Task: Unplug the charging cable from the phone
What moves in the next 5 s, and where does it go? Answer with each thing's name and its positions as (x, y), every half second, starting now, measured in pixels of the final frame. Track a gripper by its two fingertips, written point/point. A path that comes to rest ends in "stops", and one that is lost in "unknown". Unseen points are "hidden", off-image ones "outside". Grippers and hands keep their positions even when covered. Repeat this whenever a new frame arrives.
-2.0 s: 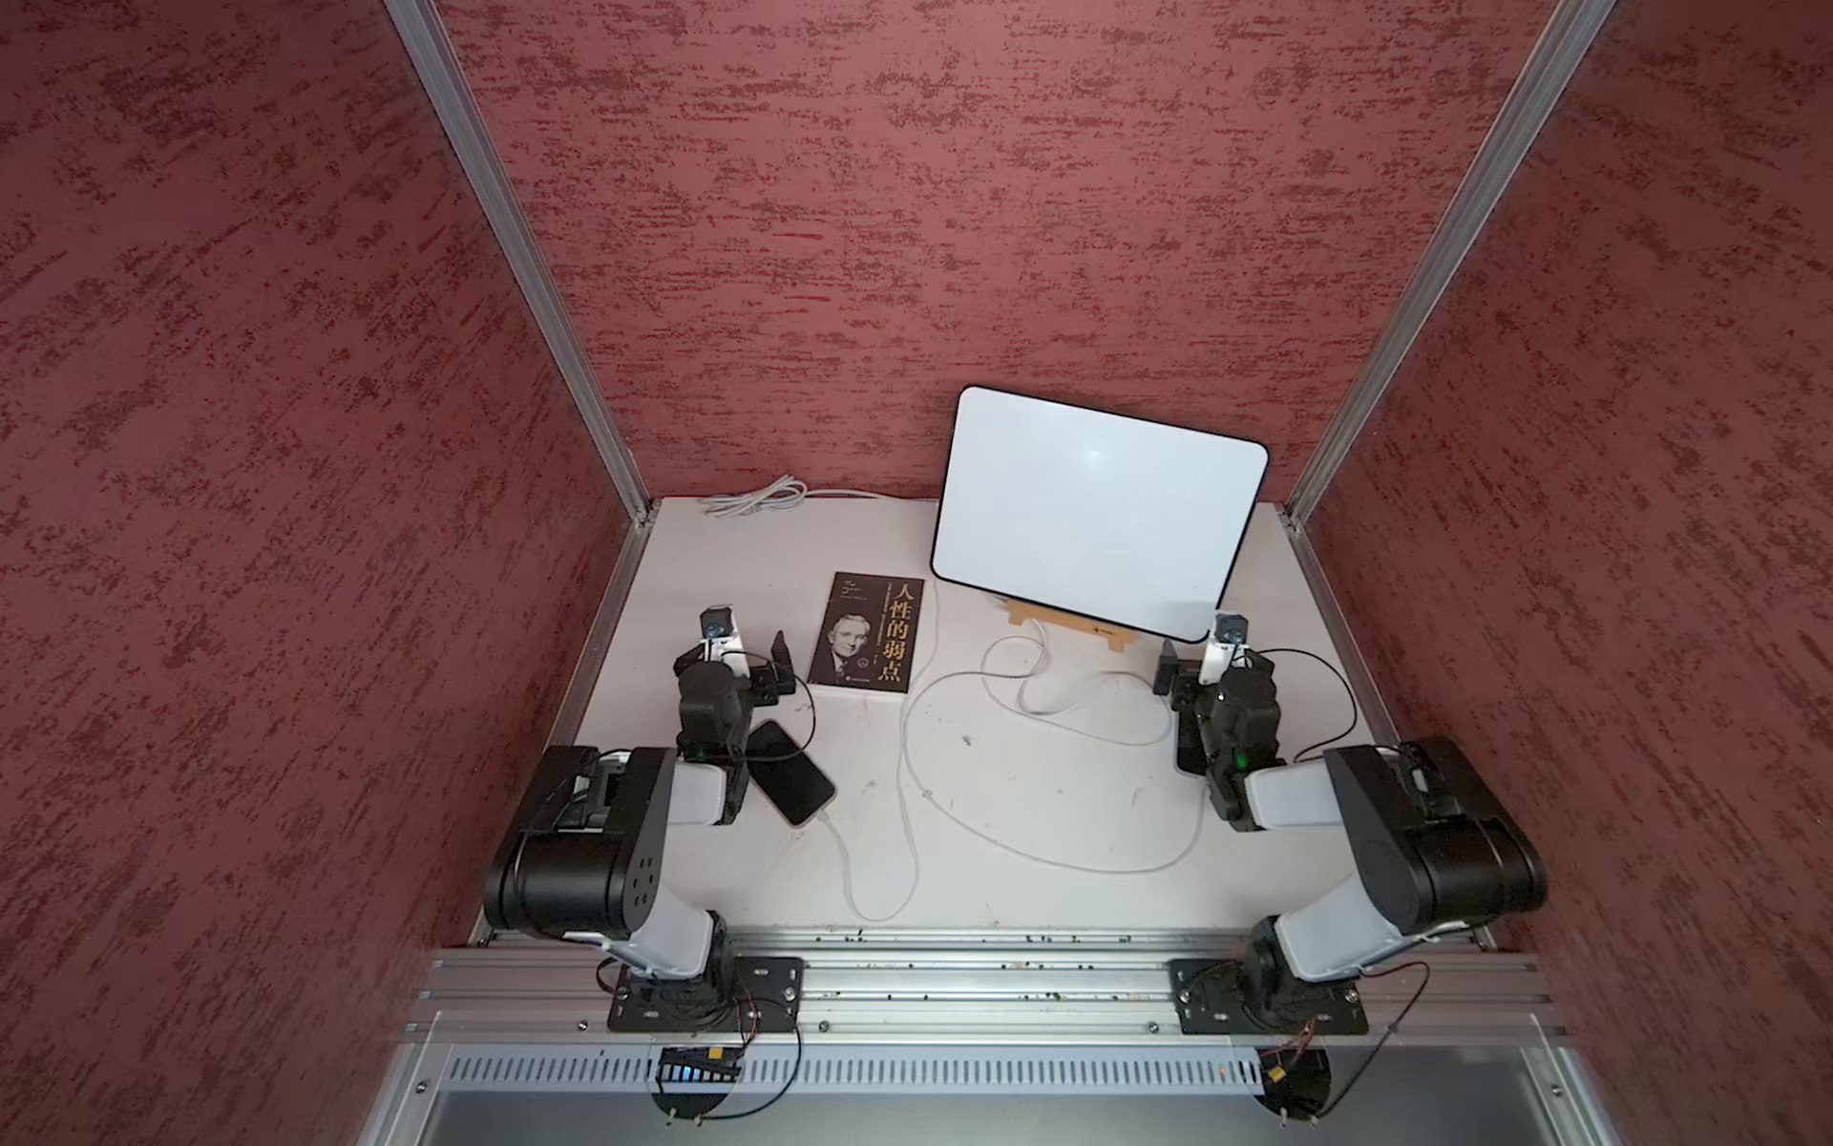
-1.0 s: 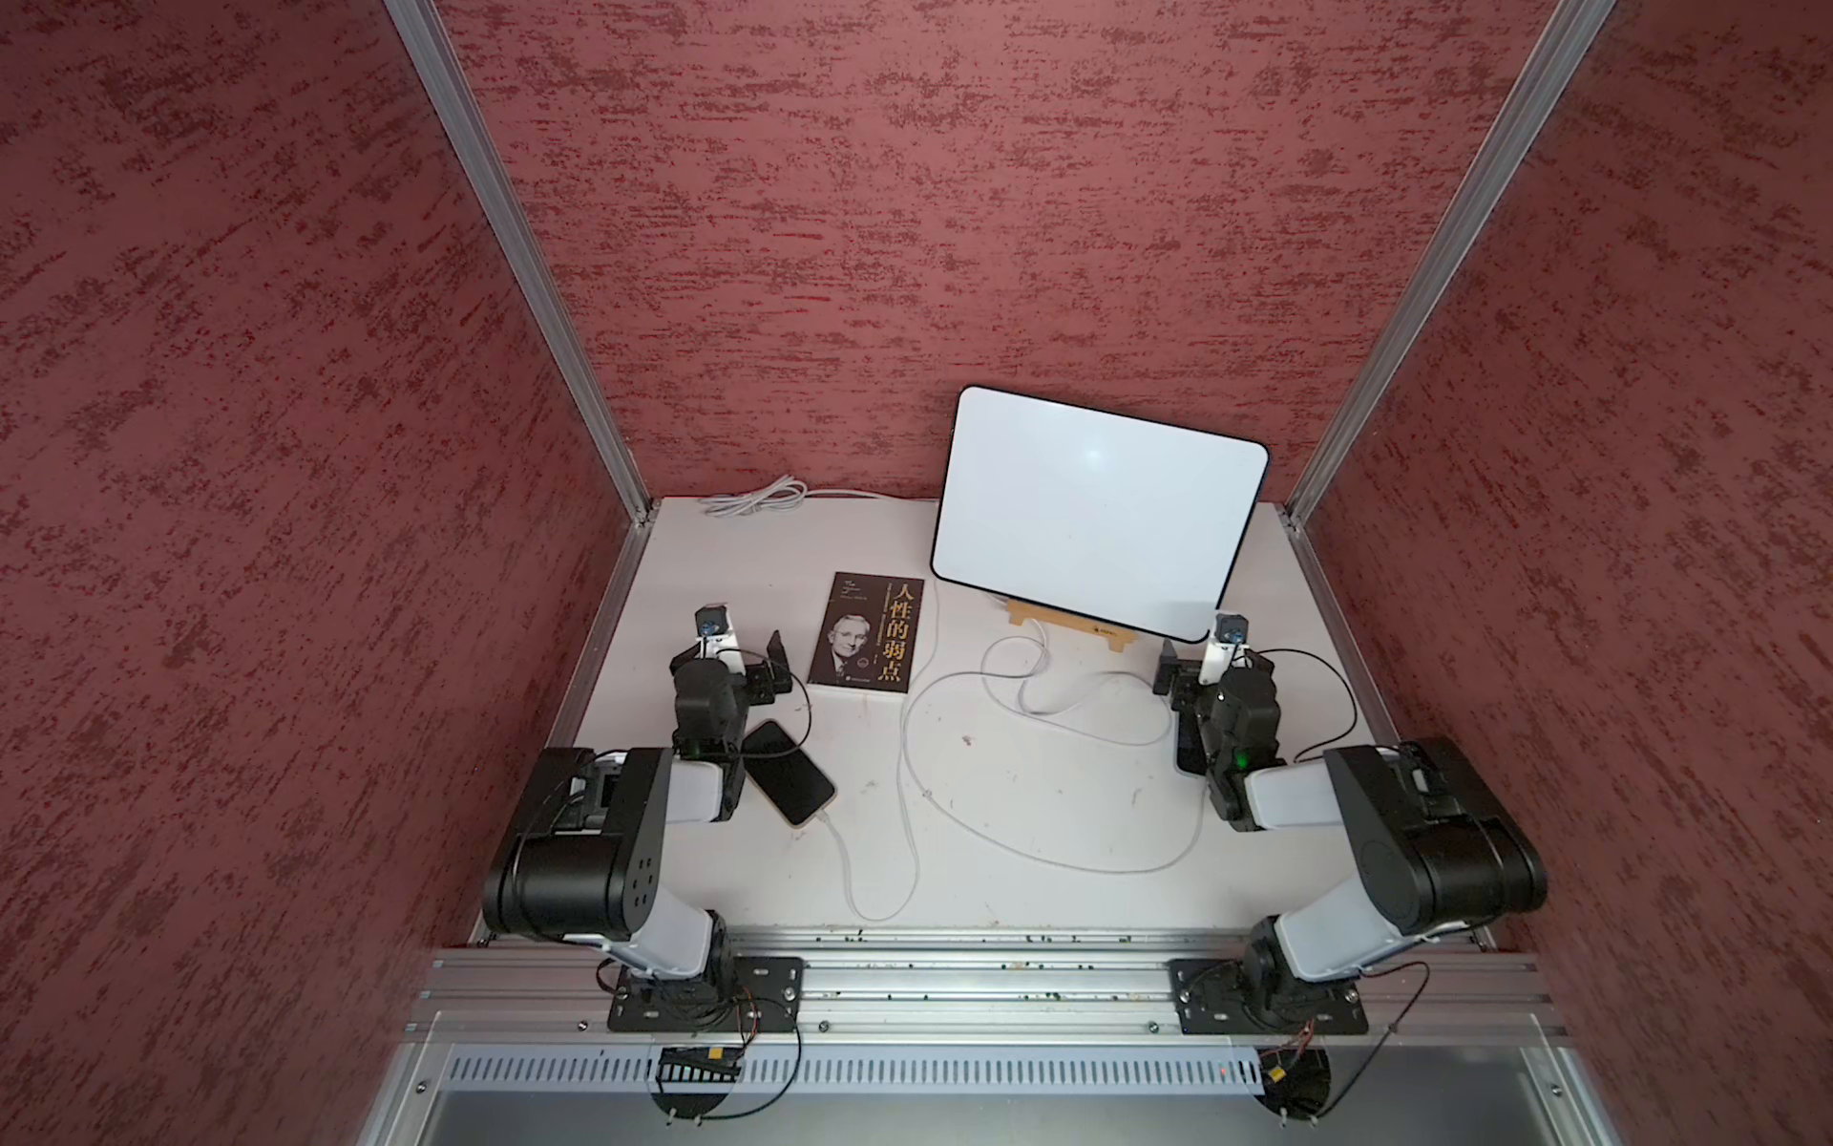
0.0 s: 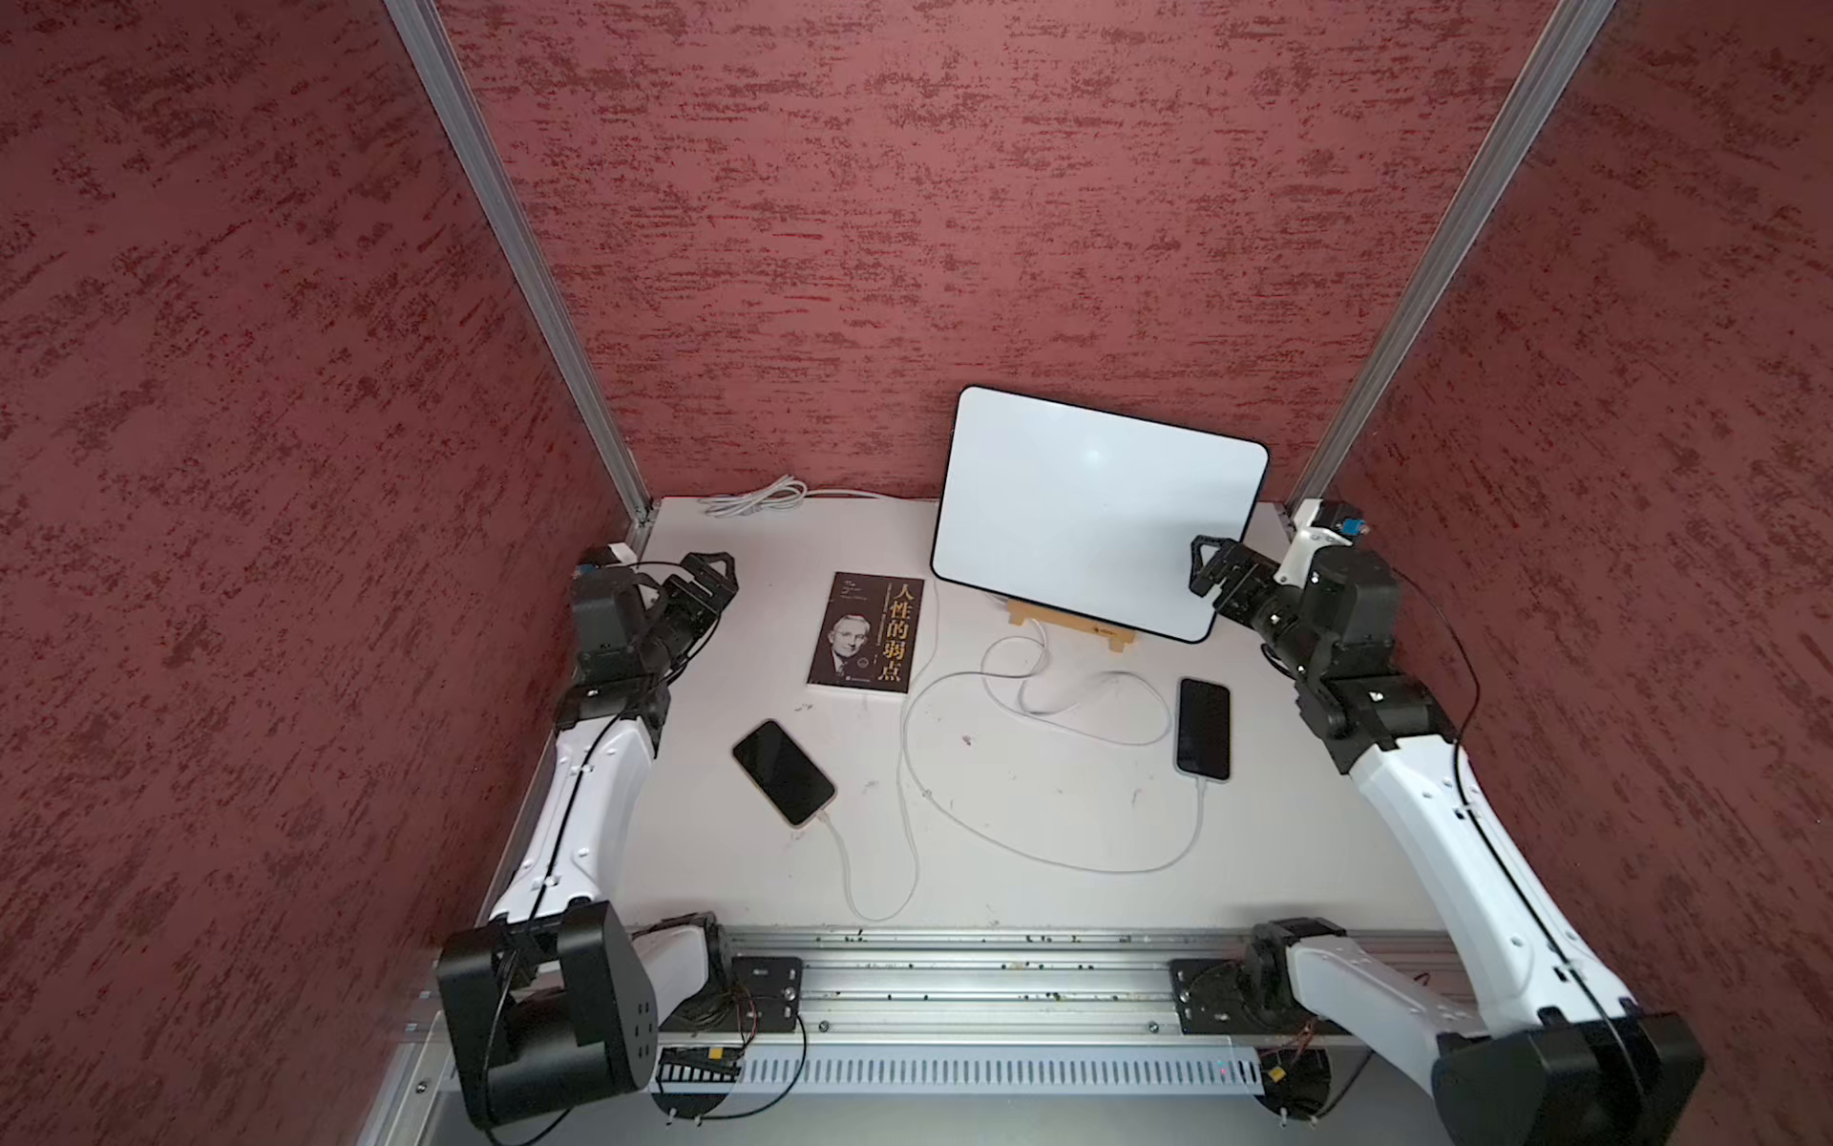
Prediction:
black phone with pale edge: (782, 771) (782, 771) (782, 771) (782, 771) (782, 771) (782, 771) (782, 771) (784, 746) (787, 699) (794, 683) (801, 675)
white charging cable: (899, 796) (899, 796) (899, 796) (899, 796) (899, 796) (899, 796) (899, 796) (895, 788) (888, 772) stops
robot's left gripper: (693, 607)/(730, 558) (694, 687)/(739, 628) (740, 774)/(787, 715) (751, 789)/(803, 734) (756, 797)/(809, 745) (760, 799)/(814, 749) (764, 796)/(809, 756) (764, 791)/(809, 752) (768, 720)/(813, 680) (775, 698)/(822, 658) (780, 689)/(828, 649)
robot's right gripper: (1197, 541)/(1257, 572) (1165, 597)/(1220, 629) (1137, 645)/(1191, 681) (1127, 668)/(1180, 706) (1125, 670)/(1177, 709) (1124, 676)/(1175, 715) (1124, 676)/(1175, 716) (1110, 679)/(1162, 717) (1057, 693)/(1110, 718) (955, 708)/(999, 711) (868, 725)/(898, 720)

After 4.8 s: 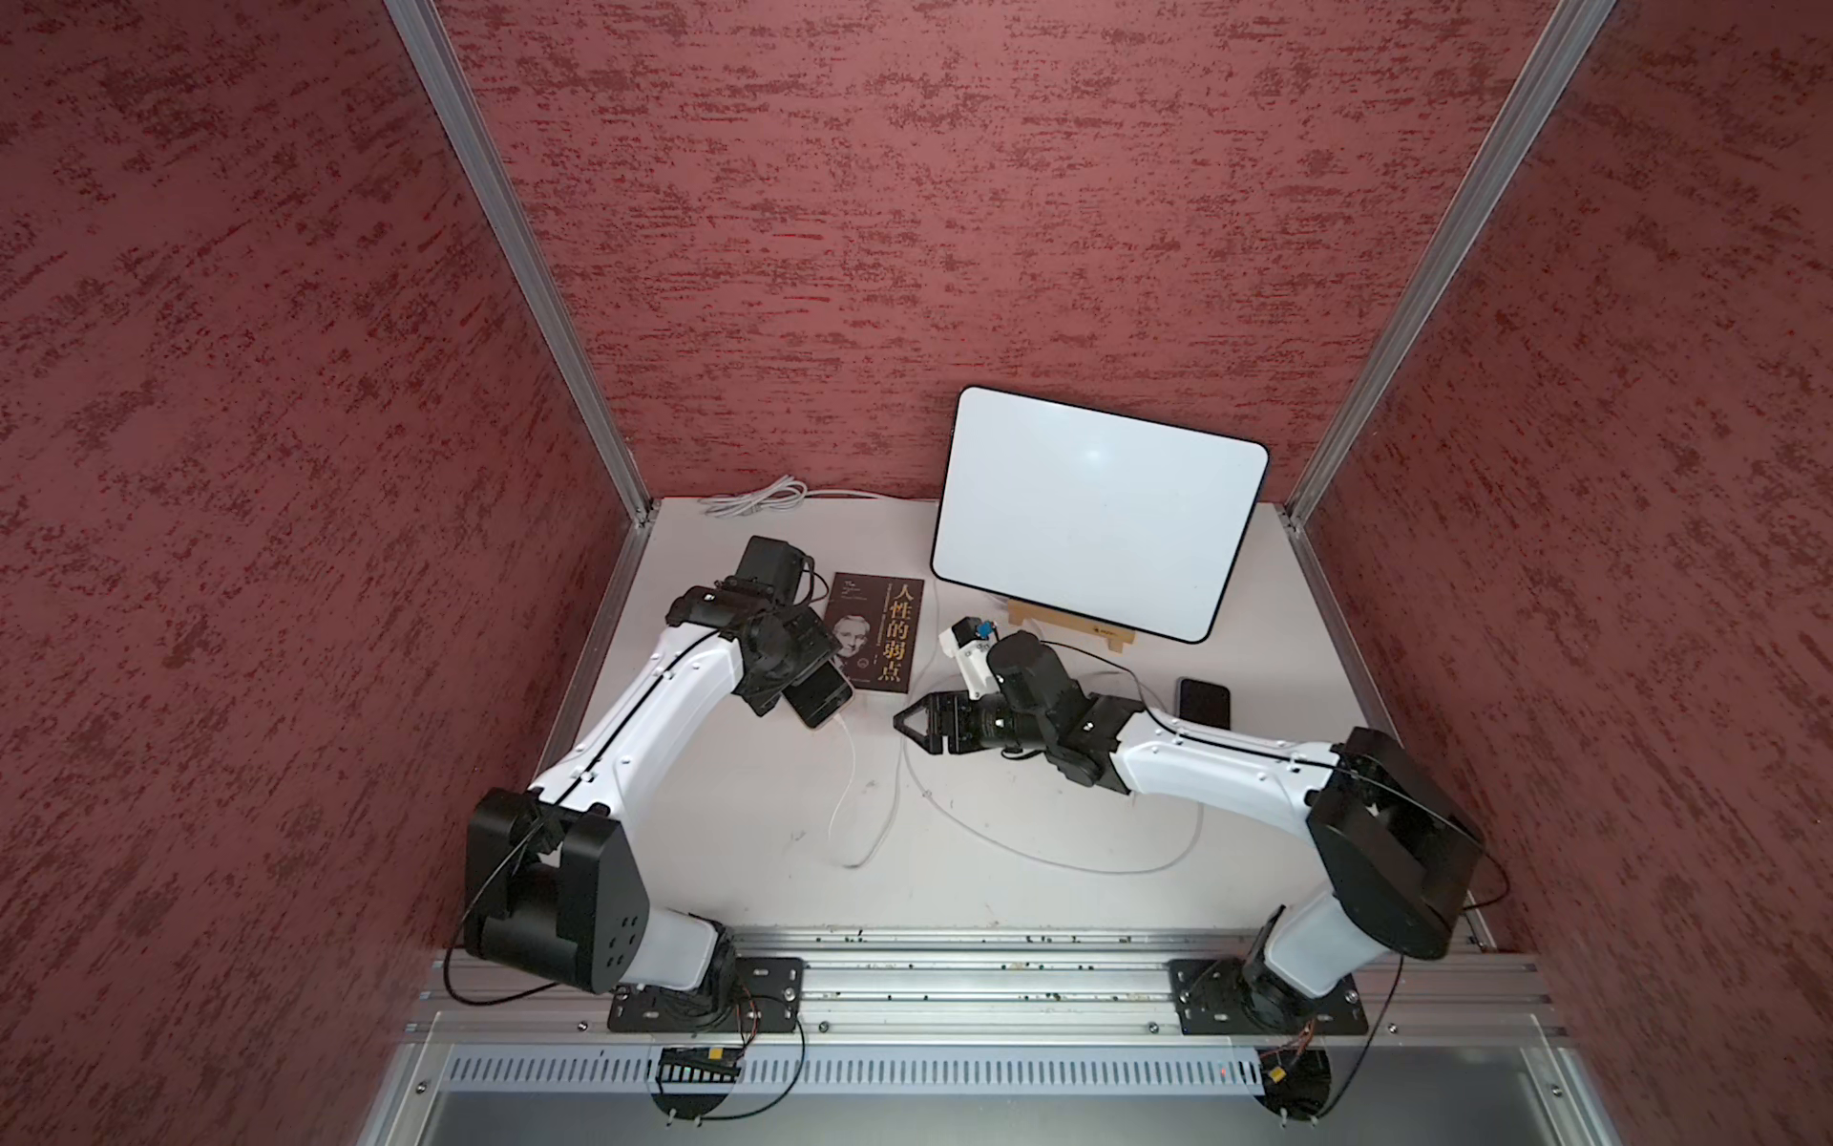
robot's right gripper: (894, 722)/(930, 719) (847, 733)/(872, 728) (844, 733)/(861, 730) stops

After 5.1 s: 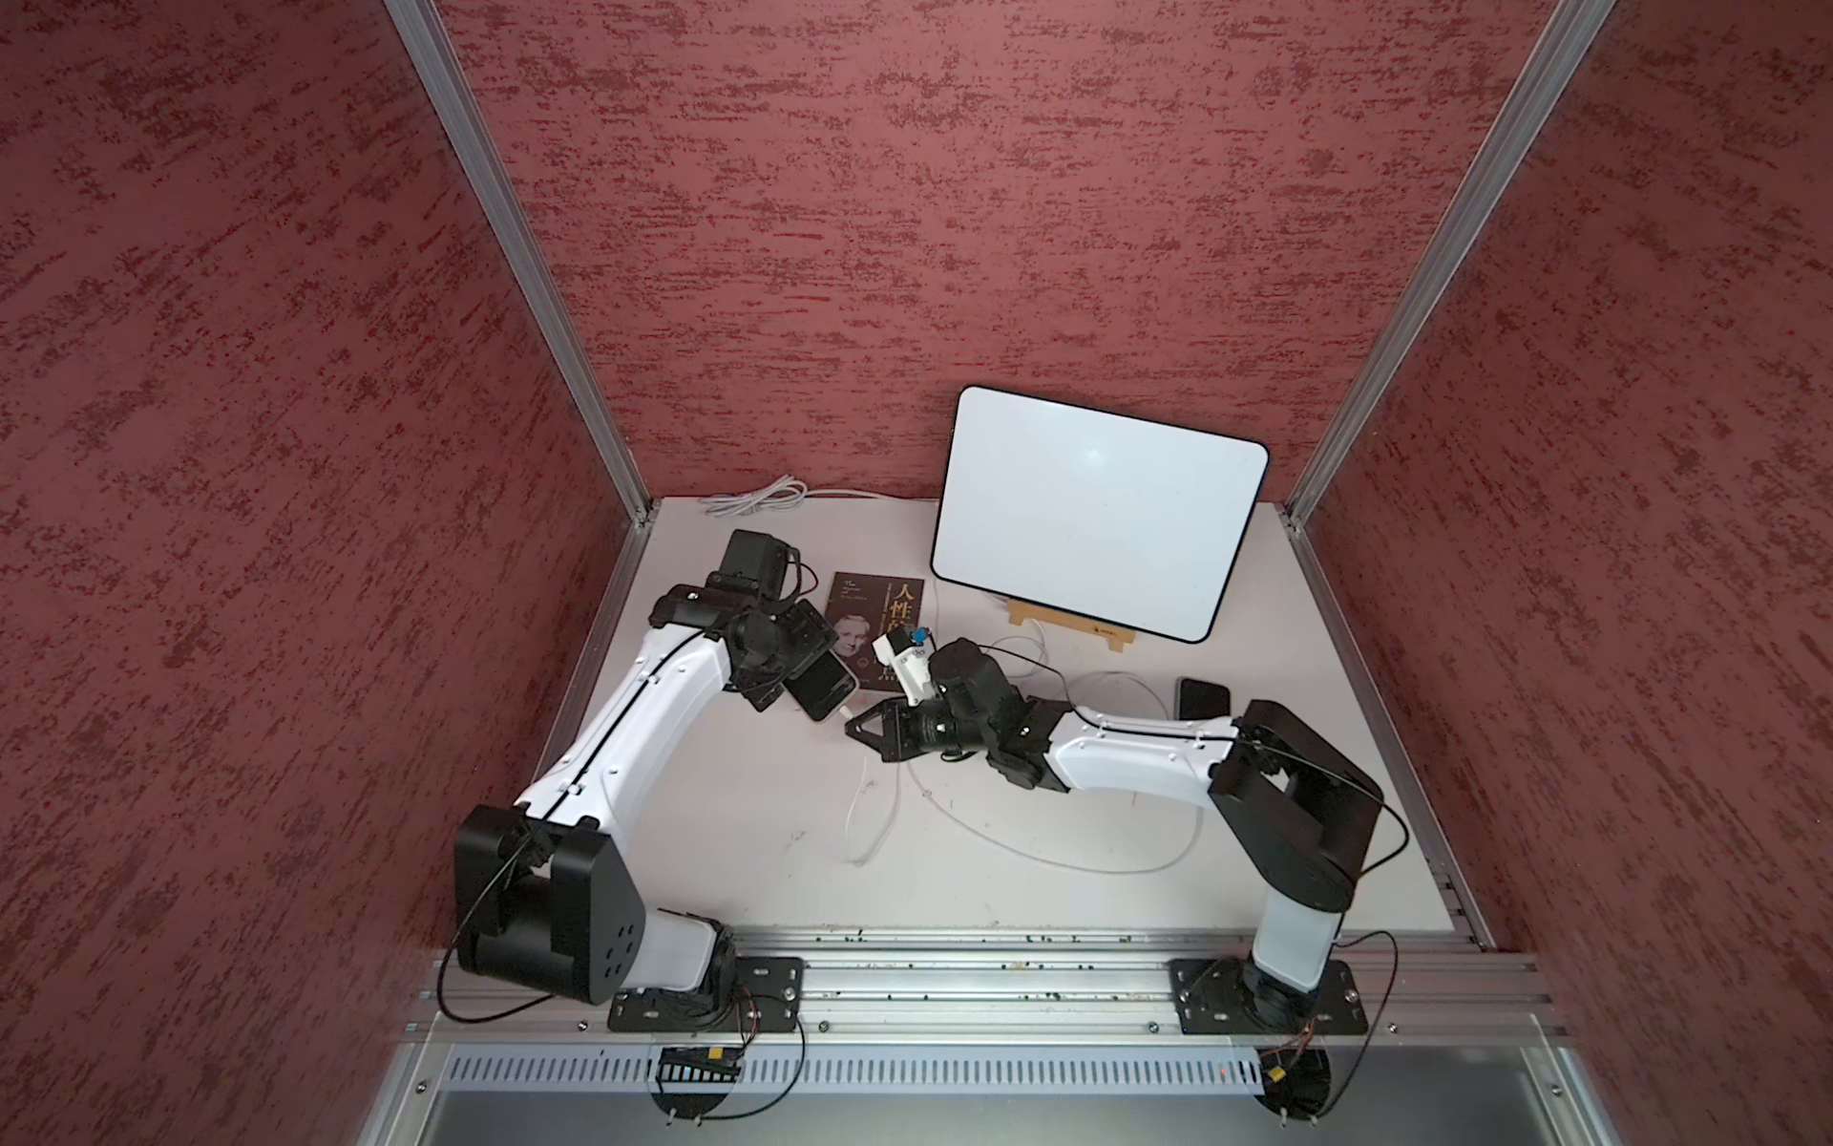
black phone with pale edge: (802, 670) (787, 661) (769, 673) (760, 697) (749, 700) (742, 705) (739, 711) (753, 756) (762, 774) stops
white charging cable: (891, 756) (894, 756) (898, 742) (906, 704) (904, 688) (870, 679) stops
robot's left gripper: (780, 684)/(825, 642) (759, 669)/(804, 625) (747, 696)/(791, 652) (741, 712)/(785, 667) (726, 718)/(768, 670) (719, 723)/(761, 674) (717, 730)/(759, 682) (732, 779)/(776, 733) (741, 797)/(785, 754) stops
robot's right gripper: (848, 729)/(849, 729) (854, 737)/(855, 737) (870, 697)/(871, 697) (943, 649)/(946, 649) (904, 582)/(907, 582) (868, 555)/(871, 555) (859, 576)/(912, 572) (898, 605)/(959, 594) (941, 672)/(1003, 660) (960, 685)/(1023, 676) (972, 677)/(1038, 669)

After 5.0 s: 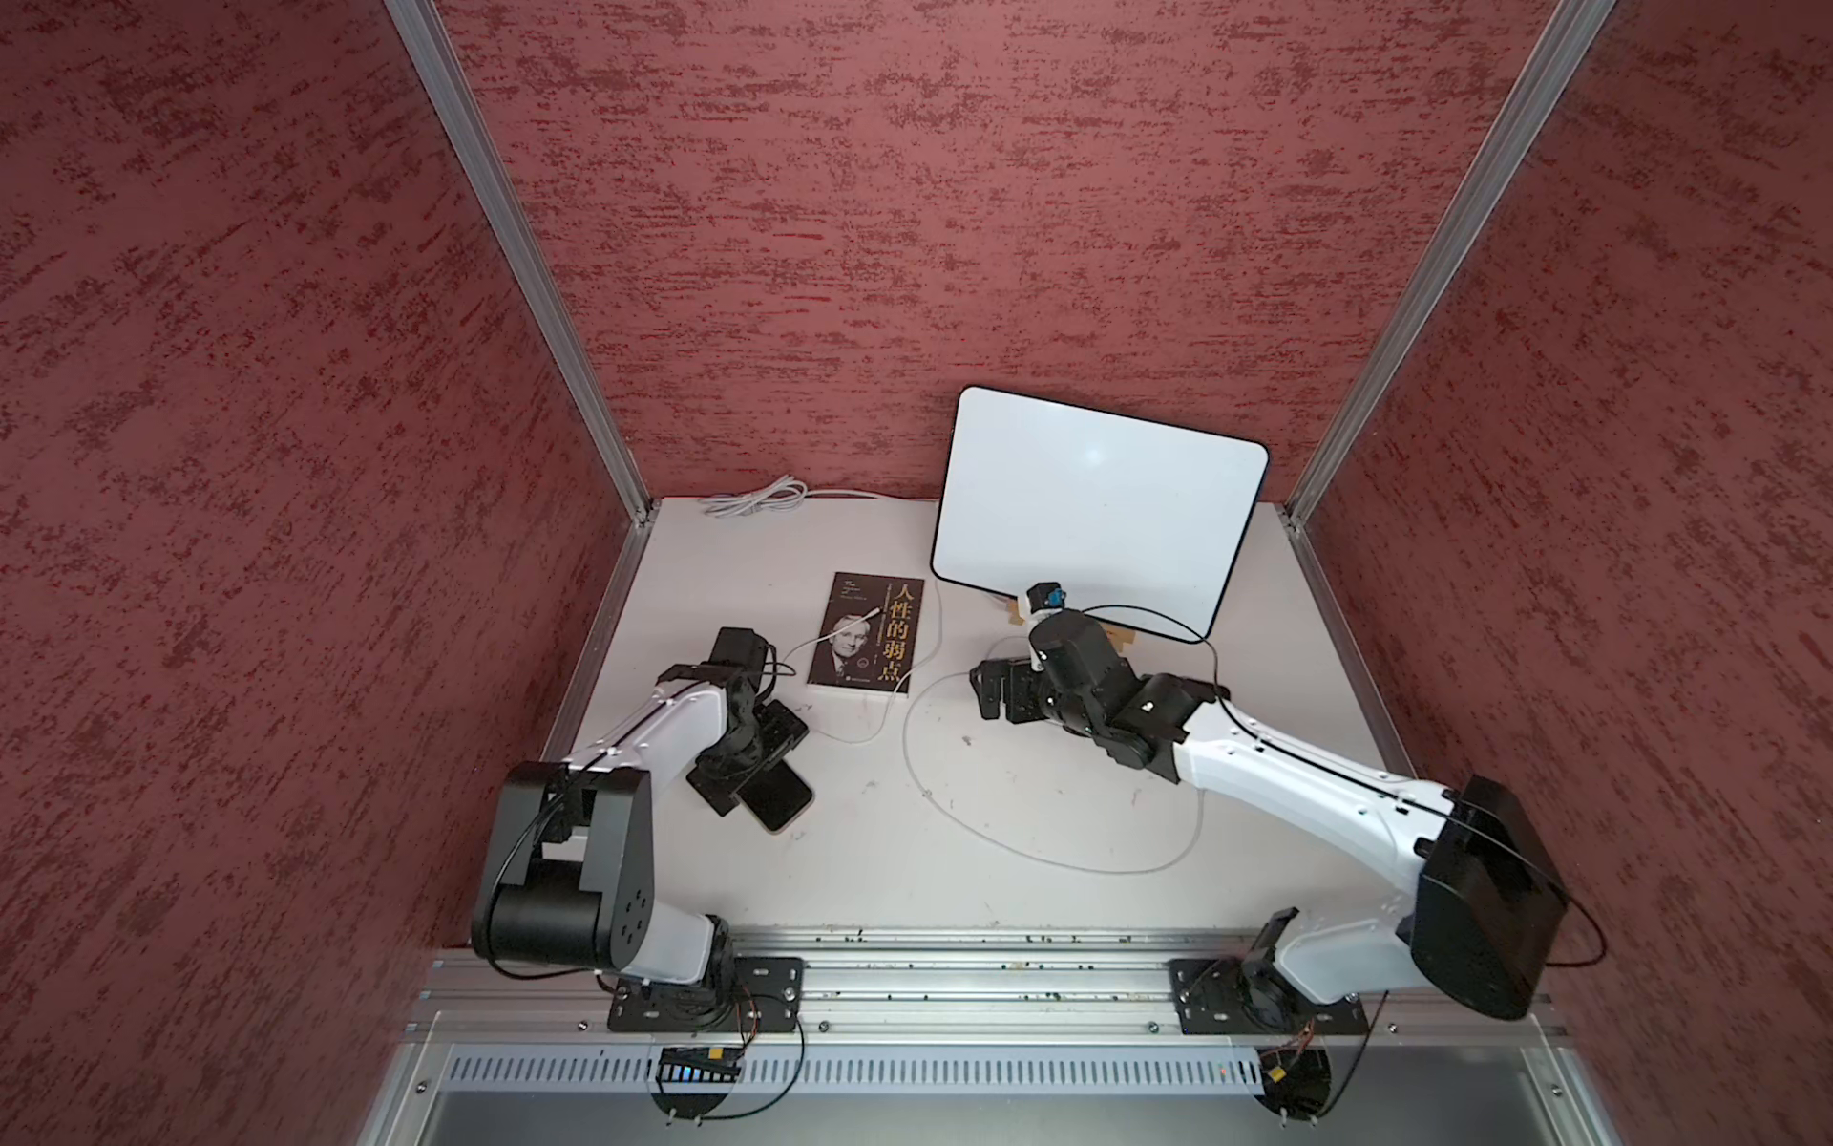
robot's left gripper: (737, 800)/(791, 747) (777, 726)/(840, 683) (887, 709)/(956, 694) (922, 716)/(988, 707) stops
robot's right gripper: (972, 677)/(1038, 669) (1053, 667)/(1125, 674) (1177, 707)/(1251, 738) (1171, 736)/(1243, 760) (1169, 743)/(1238, 768) (1170, 734)/(1234, 761) (1180, 731)/(1234, 758) (1183, 727)/(1242, 760) (1187, 723)/(1239, 752) stops

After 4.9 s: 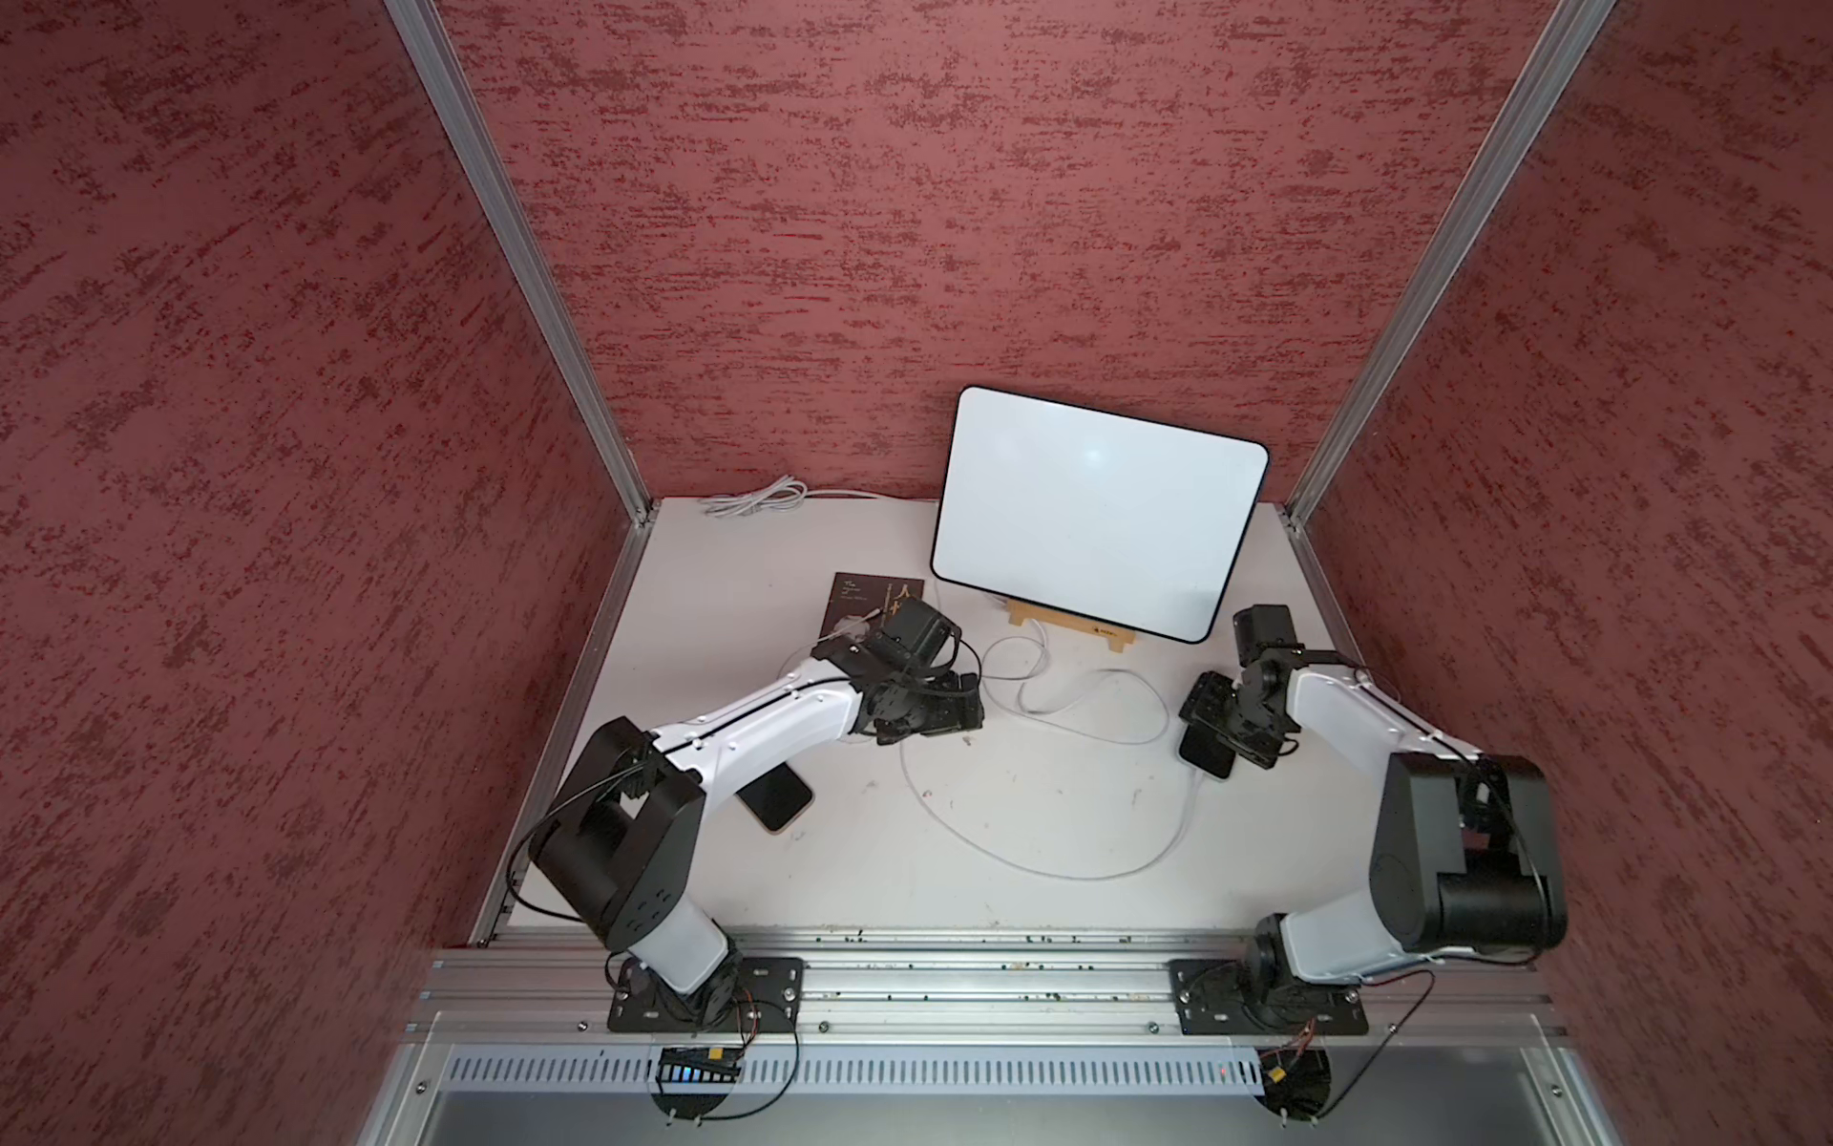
black phone: (1226, 728) (1237, 702) (1213, 670) (1187, 653) stops
robot's left gripper: (920, 726)/(982, 715) (953, 708)/(1014, 700) (1012, 695)/(1069, 694) (1077, 700)/(1126, 706) (1112, 725)/(1156, 733) (1122, 726)/(1156, 732) (1131, 730)/(1153, 734) stops
robot's right gripper: (1187, 718)/(1237, 749) (1203, 691)/(1254, 726) (1178, 648)/(1229, 681) (1150, 635)/(1201, 668) stops

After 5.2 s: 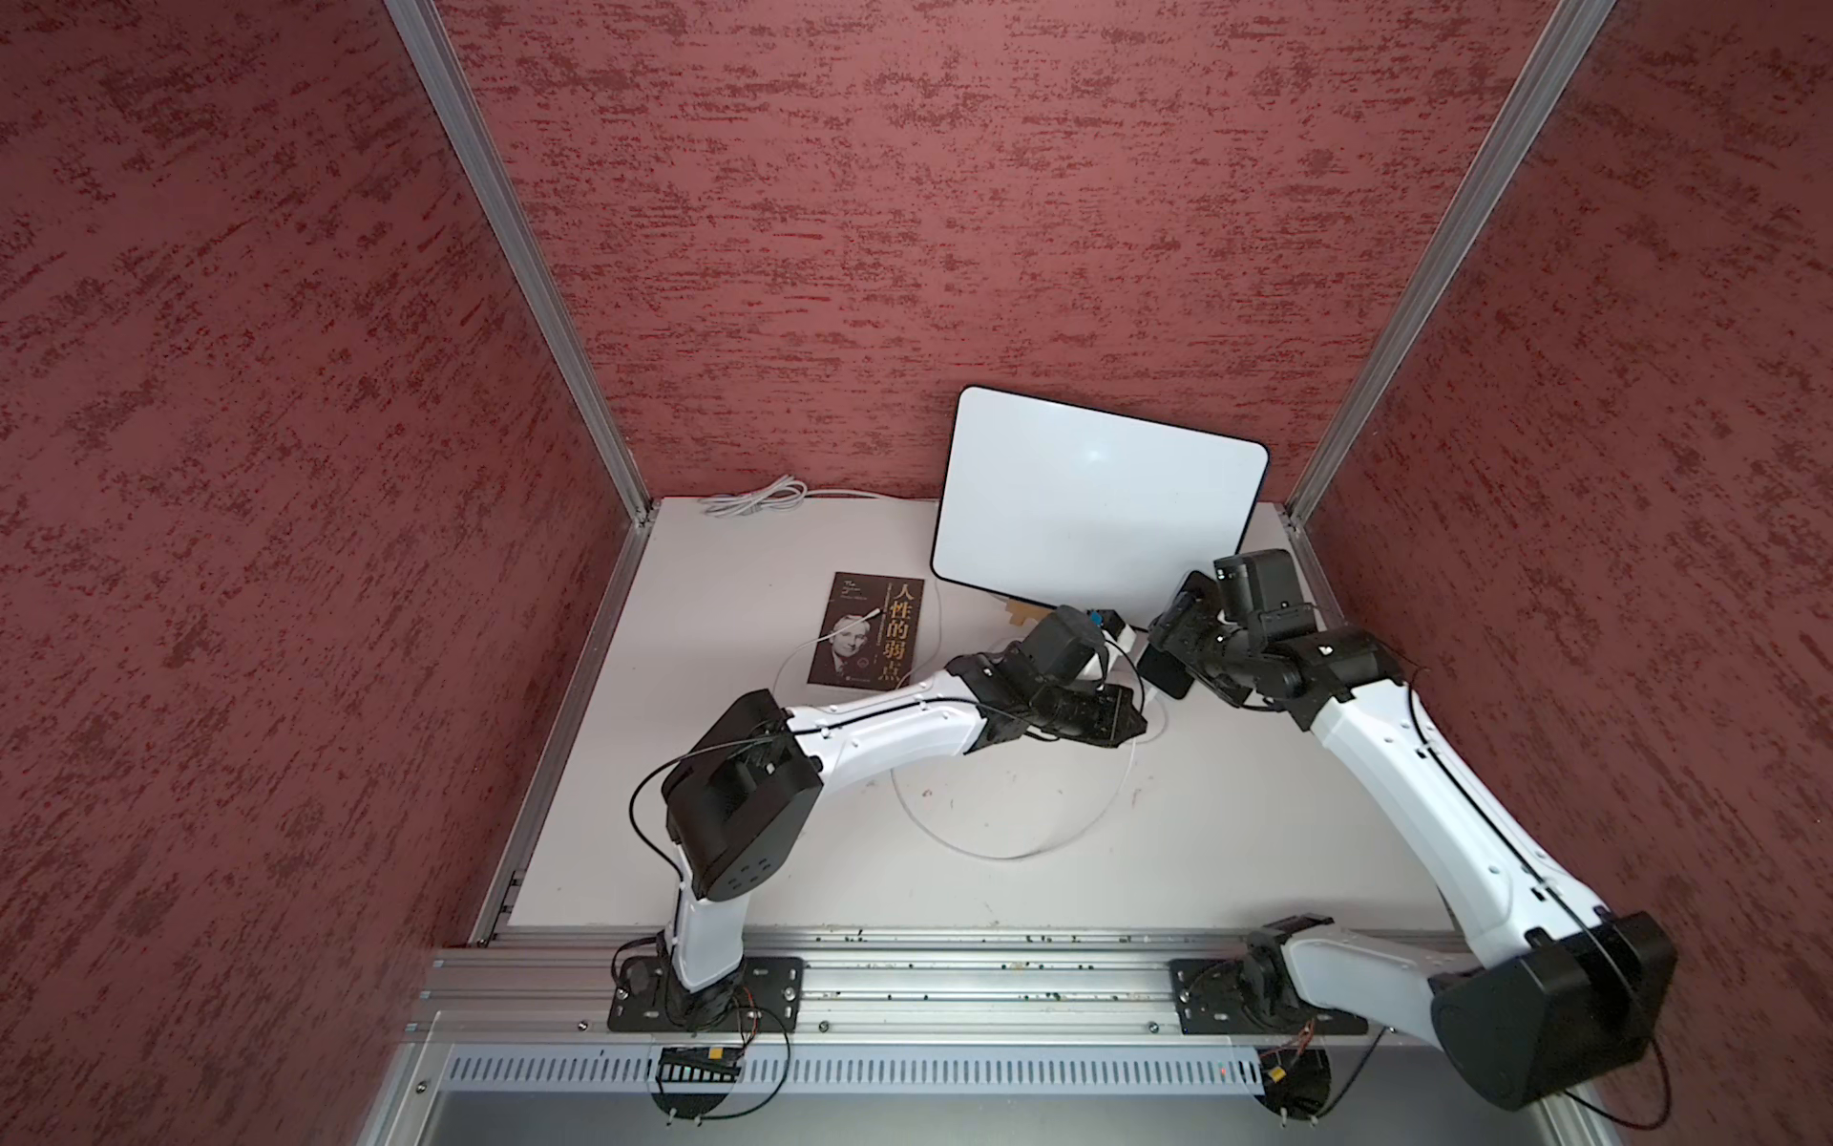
black phone: (1183, 642) (1186, 642) (1186, 642) (1189, 642) (1191, 642) (1194, 642) (1203, 637) (1230, 625) (1256, 663) (1283, 705) (1280, 705)
robot's left gripper: (1140, 727)/(1145, 728) (1139, 726)/(1144, 727) (1139, 725)/(1144, 726) (1140, 724)/(1144, 725) (1141, 722)/(1146, 723) (1141, 721)/(1146, 722) (1144, 719)/(1149, 719) (1132, 728)/(1136, 729) (1156, 646)/(1160, 646) (1148, 678)/(1181, 678) (1117, 665)/(1178, 666)
robot's right gripper: (1154, 626)/(1202, 663) (1155, 625)/(1203, 663) (1156, 625)/(1203, 663) (1160, 623)/(1207, 662) (1164, 621)/(1211, 661) (1167, 620)/(1213, 661) (1174, 617)/(1220, 659) (1205, 598)/(1250, 643) (1247, 649)/(1300, 694) (1252, 680)/(1307, 724) (1235, 677)/(1291, 717)

